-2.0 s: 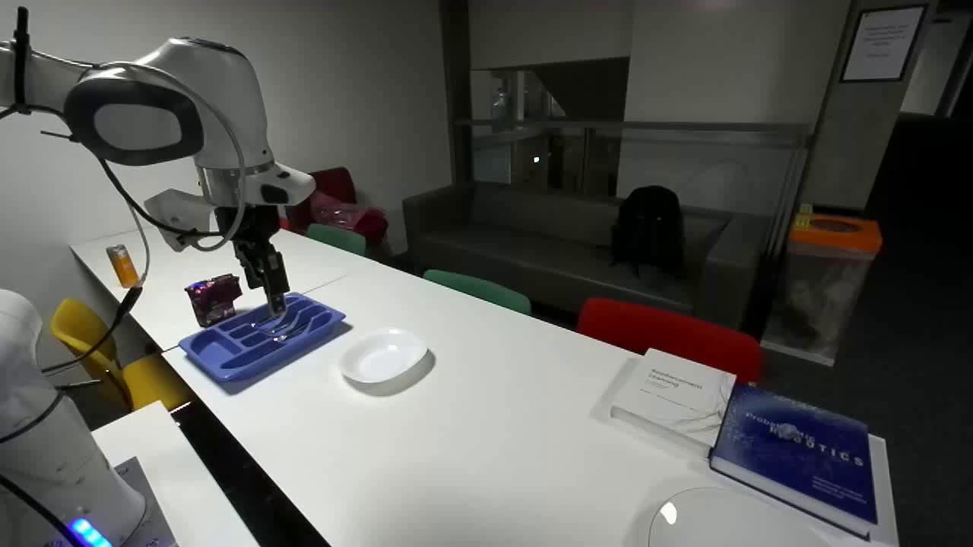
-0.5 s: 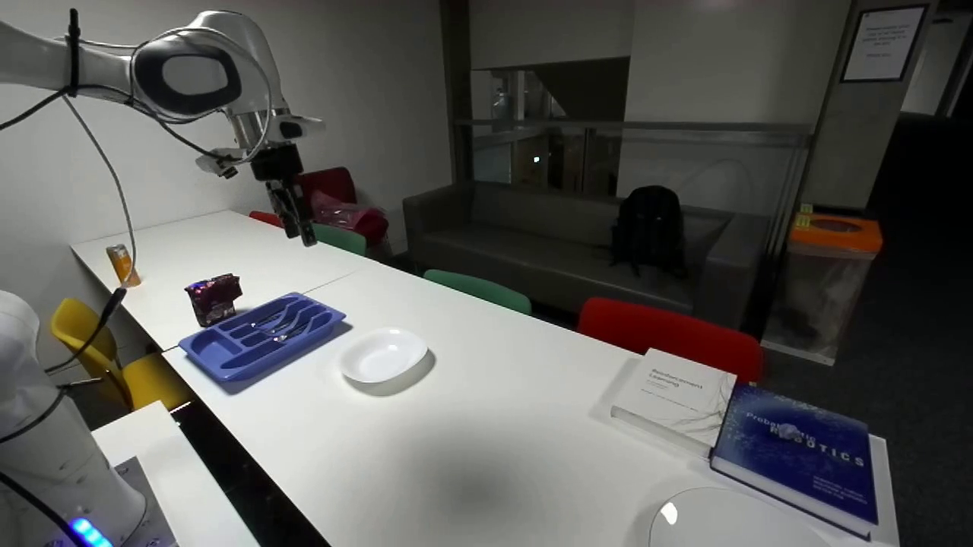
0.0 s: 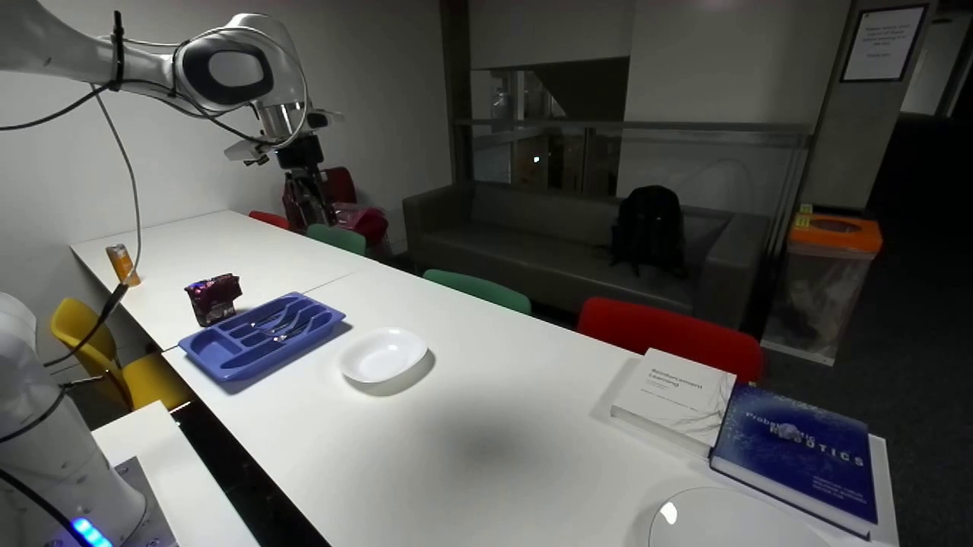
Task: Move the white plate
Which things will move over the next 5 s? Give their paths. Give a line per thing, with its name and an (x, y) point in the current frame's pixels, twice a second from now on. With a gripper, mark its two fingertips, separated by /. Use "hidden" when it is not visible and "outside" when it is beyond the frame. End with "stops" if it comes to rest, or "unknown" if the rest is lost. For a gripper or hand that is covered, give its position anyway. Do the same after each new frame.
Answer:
gripper: (335, 228)/(315, 225) (333, 228)/(316, 224) (336, 212)/(325, 210) (340, 210)/(330, 209) (339, 213)/(330, 212) (330, 212)/(324, 214) (337, 208)/(329, 215) (338, 207)/(330, 213) (338, 207)/(330, 213) (329, 218)/(329, 223) (318, 241)/(328, 246)

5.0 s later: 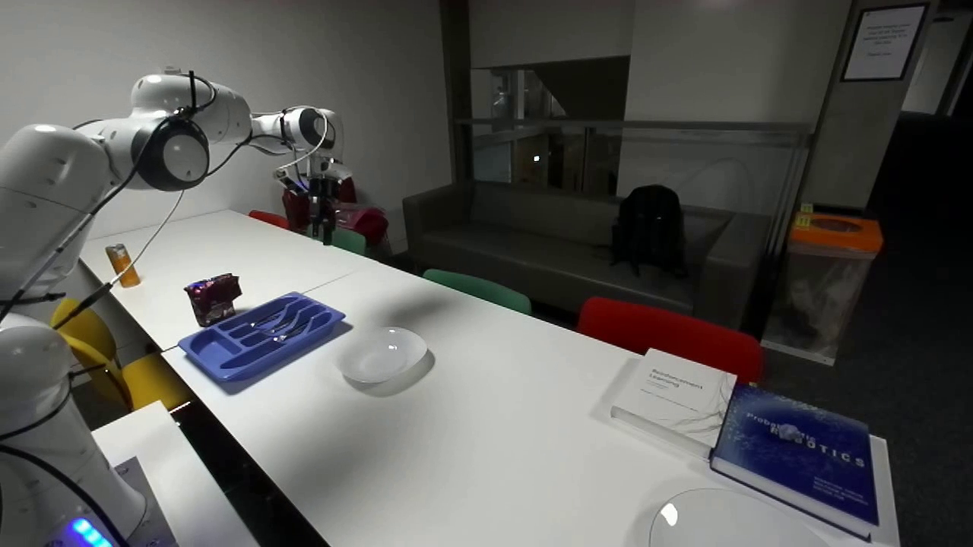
gripper: (318, 241)/(328, 246) (322, 258)/(333, 267) (355, 268)/(360, 277) (389, 277)/(390, 277) (381, 298)/(382, 294) (360, 308)/(362, 305) (357, 311)/(359, 308) (363, 312)/(366, 311) (370, 318)/(372, 318) (379, 322)/(380, 321) (381, 326)/(381, 326)

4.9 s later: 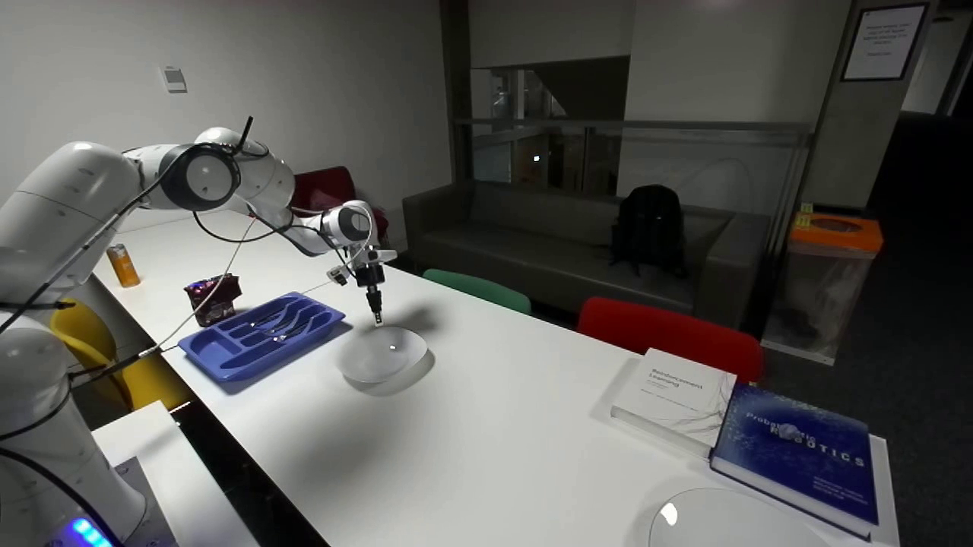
white plate: (383, 356) (383, 356) (383, 356) (383, 357) (383, 362) (383, 368) (380, 370) (372, 372) (364, 373) (361, 379) (353, 399)
gripper: (381, 326)/(381, 325) (379, 334)/(379, 334) (379, 340)/(379, 340) (379, 342)/(380, 344) (378, 346)/(379, 349) (379, 351)/(380, 352) (380, 352)/(380, 352) (373, 353)/(373, 353) (365, 355)/(364, 356) (364, 359)/(364, 360) (360, 375)/(360, 376)

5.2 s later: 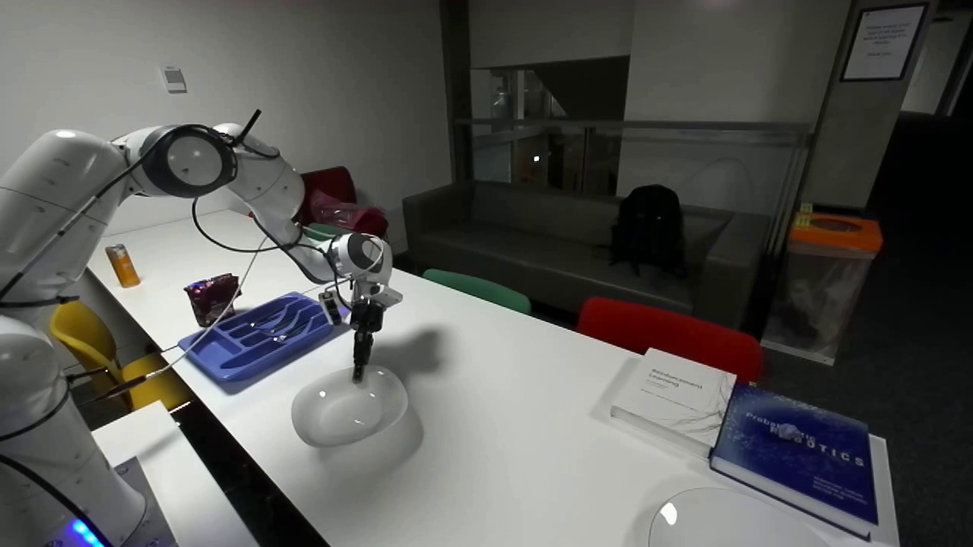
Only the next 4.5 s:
white plate: (350, 407) (346, 413) (344, 415) (346, 423) (350, 436) (355, 453) stops
gripper: (359, 382)/(360, 383) (356, 387)/(356, 388) (355, 387)/(356, 388) (356, 394)/(357, 395) (366, 408)/(367, 409) (374, 422)/(375, 423) (372, 421)/(378, 423) (370, 413)/(381, 414) (367, 413)/(381, 407) (362, 409)/(380, 398)

